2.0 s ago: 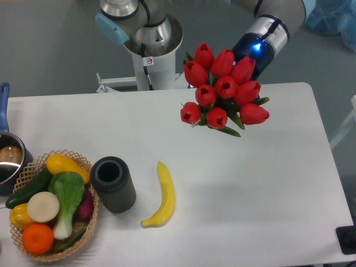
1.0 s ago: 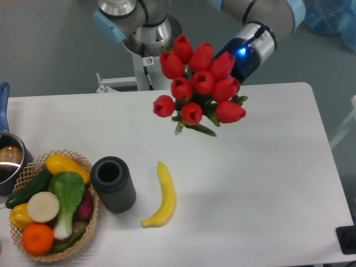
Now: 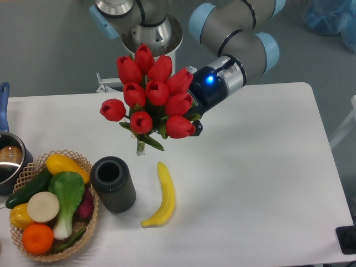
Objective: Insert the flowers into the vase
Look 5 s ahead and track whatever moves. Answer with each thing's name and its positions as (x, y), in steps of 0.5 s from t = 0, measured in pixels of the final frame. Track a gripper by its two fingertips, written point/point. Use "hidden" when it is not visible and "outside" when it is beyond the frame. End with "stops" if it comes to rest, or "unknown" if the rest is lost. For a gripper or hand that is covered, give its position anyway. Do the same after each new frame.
red tulip bouquet: (149, 100) (139, 107) (121, 120) (115, 128) (109, 133) (105, 137) (105, 141) (107, 147) (110, 151) (111, 153) (112, 155)
gripper: (142, 137)/(136, 128) (135, 142)/(129, 133) (116, 154)/(111, 145) (116, 156)/(110, 148) (108, 159)/(103, 150) (104, 162)/(99, 154) (105, 165)/(101, 157) (106, 167)/(101, 159) (110, 172)/(105, 163) (111, 173)/(106, 164) (111, 175)/(106, 166)

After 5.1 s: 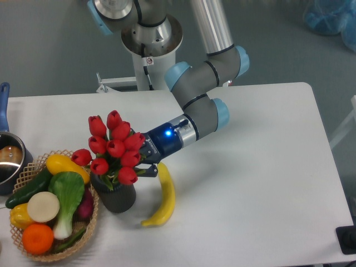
red tulip bouquet: (112, 156) (108, 153) (105, 153) (106, 159) (113, 158) (112, 160) (108, 158) (104, 154) (104, 153) (104, 153) (110, 147)
gripper: (111, 175)/(106, 166) (111, 174)/(105, 165) (112, 176)/(104, 163) (113, 178)/(104, 161) (116, 180)/(104, 158) (121, 182)/(104, 153) (122, 182)/(105, 153) (123, 180)/(106, 151) (126, 174)/(109, 146) (159, 150)/(140, 127) (215, 123)/(185, 107)

